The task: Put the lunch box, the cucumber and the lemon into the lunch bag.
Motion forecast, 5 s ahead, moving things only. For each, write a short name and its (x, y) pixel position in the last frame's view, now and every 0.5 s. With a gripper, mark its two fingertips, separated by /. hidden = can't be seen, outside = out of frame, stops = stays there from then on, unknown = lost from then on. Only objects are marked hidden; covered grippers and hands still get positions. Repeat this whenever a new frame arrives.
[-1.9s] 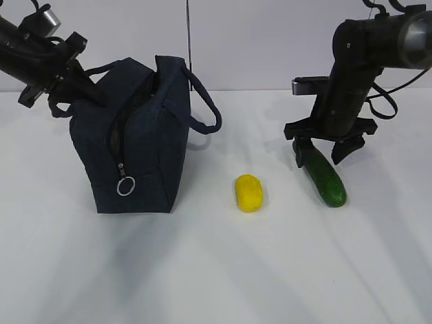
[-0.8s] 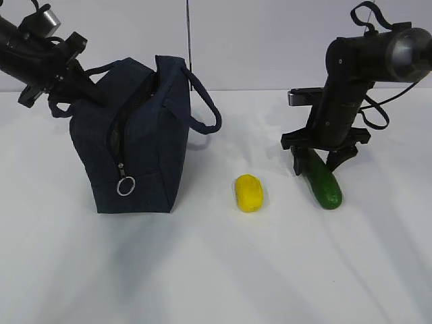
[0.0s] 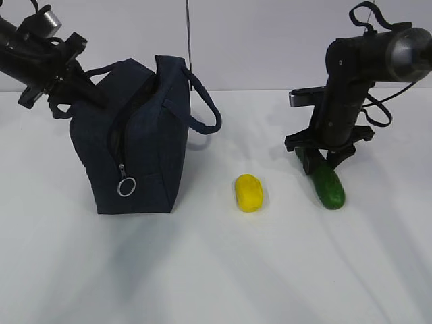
dark blue lunch bag: (134, 135) (133, 135) (140, 135) (144, 135) (142, 136) (141, 136) (140, 136) (135, 138) (132, 139) (118, 136) (111, 137)
green cucumber: (322, 177) (309, 141) (230, 86) (180, 68) (164, 97) (149, 125) (140, 137) (131, 138) hidden hidden hidden
robot's left gripper: (107, 107)/(107, 107) (107, 109)/(107, 109) (121, 89)/(121, 89) (125, 82)/(125, 82) (126, 80)/(126, 80) (126, 79)/(126, 79) (126, 80)/(126, 80) (121, 87)/(121, 87) (112, 98)/(112, 98) (88, 102)/(88, 102) (82, 103)/(82, 103)
robot's right gripper: (309, 173)/(326, 170) (296, 140)/(315, 139) (204, 47)/(219, 62) (164, 81)/(179, 95) (160, 92)/(174, 107) (150, 91)/(174, 115) (178, 92)/(200, 109) (212, 80)/(240, 85) (221, 125)/(251, 123) (235, 151)/(266, 148) (235, 171)/(266, 169)

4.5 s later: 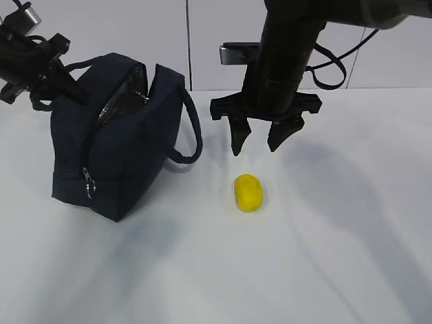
dark blue lunch bag: (117, 136) (111, 137) (107, 137) (106, 138) (106, 138) (106, 138) (106, 138) (106, 138) (106, 138) (109, 140) (113, 140)
yellow lemon: (248, 193) (248, 193) (248, 193) (248, 193) (248, 193) (250, 193) (243, 183) (234, 172) (222, 156) (164, 87) (123, 90)
robot's left gripper: (87, 102)/(87, 102) (82, 103)/(82, 103) (80, 104)/(80, 104) (78, 104)/(78, 104) (78, 104)/(78, 104) (78, 104)/(78, 104) (78, 102)/(78, 102) (78, 102)/(78, 102) (77, 105)/(77, 105) (83, 111)/(83, 111) (97, 99)/(97, 99)
robot's right gripper: (236, 151)/(267, 148) (235, 171)/(266, 170) (232, 186)/(261, 184) (230, 187)/(258, 184) (231, 191)/(259, 188) (234, 194)/(260, 191) (236, 198)/(260, 195) (236, 193)/(257, 190) (211, 161)/(232, 162) (144, 74)/(166, 85) (111, 81)/(129, 98)

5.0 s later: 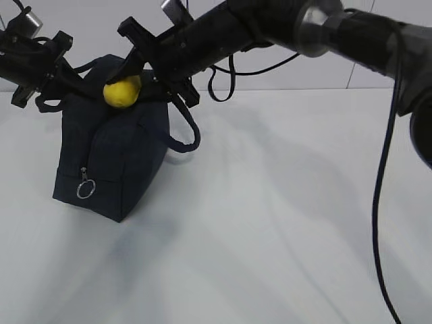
yellow lemon: (123, 90) (117, 105) (113, 120) (109, 133) hidden hidden hidden hidden hidden hidden hidden
robot's left gripper: (97, 99)/(97, 99) (98, 101)/(98, 101) (92, 100)/(92, 100) (91, 100)/(91, 100) (85, 104)/(85, 104) (85, 105)/(85, 105) (84, 106)/(84, 106) (84, 107)/(84, 107) (80, 112)/(80, 112) stops
robot's right gripper: (111, 81)/(129, 98) (108, 95)/(124, 111) (115, 102)/(140, 123) (110, 94)/(134, 118) (117, 77)/(138, 94) (127, 76)/(152, 88) outside/(102, 21) outside/(89, 10) (132, 60)/(157, 71) (142, 88)/(168, 98) (140, 87)/(165, 96)

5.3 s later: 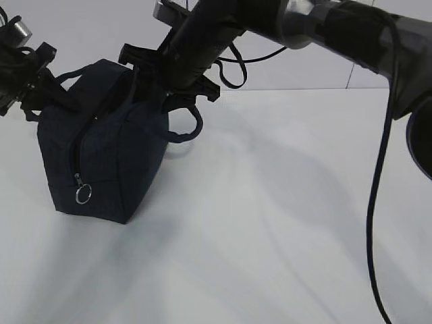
dark blue lunch bag: (107, 140) (108, 140) (126, 138) (183, 128) (210, 129) (228, 136) (233, 138) stops
yellow lemon: hidden hidden (118, 135) (179, 128) hidden hidden hidden hidden hidden hidden hidden
robot's left gripper: (79, 112)/(79, 112) (79, 112)/(79, 112) (100, 100)/(100, 100) (162, 99)/(162, 99) (195, 111)/(195, 111) (199, 114)/(203, 107) (205, 119)/(215, 99) (177, 85)/(187, 68) (107, 68)/(121, 64) (77, 37)/(92, 35) (63, 6)/(79, 1)
robot's right gripper: (136, 101)/(161, 110) (133, 104)/(153, 112) (174, 121)/(175, 121) (227, 83)/(228, 82) (263, 95)/(265, 95) (264, 98)/(269, 96) (254, 93)/(281, 87) (250, 48)/(281, 47) outside (266, 26)/(301, 21) (291, 99)/(322, 87)

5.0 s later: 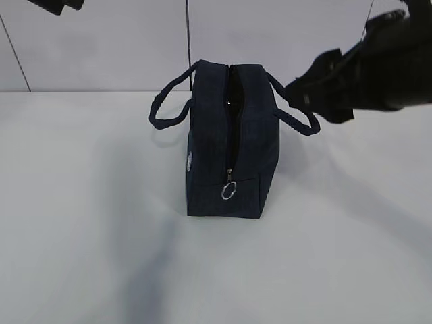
robot's right gripper: (291, 99)/(322, 87) (284, 160)/(312, 147) (245, 203)/(269, 186) (228, 213)/(250, 200) (217, 208)/(239, 197) (212, 198)/(234, 188) (209, 197)/(231, 187) (211, 205)/(232, 195) (211, 196)/(232, 188) (217, 192)/(231, 187) (222, 189)/(226, 188)

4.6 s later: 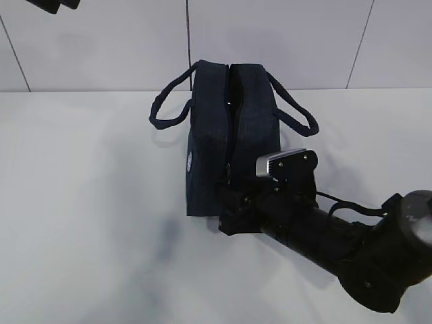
robot's left gripper: (60, 6)/(76, 2) (60, 6)/(76, 2) (66, 21)/(83, 17) (90, 92)/(107, 93) (97, 165)/(111, 171) (128, 187)/(138, 196) (161, 199)/(171, 207) (184, 198)/(197, 213) (199, 174)/(214, 189) (203, 180)/(216, 192) (206, 182)/(207, 183)
robot's right gripper: (218, 191)/(230, 187) (223, 189)/(225, 188) (219, 191)/(220, 191) (226, 194)/(226, 194) (225, 184)/(226, 184) (227, 181)/(227, 181) (226, 184)/(227, 184) (227, 185)/(227, 185) (227, 185)/(227, 185) (227, 186)/(227, 185) (231, 176)/(231, 176)

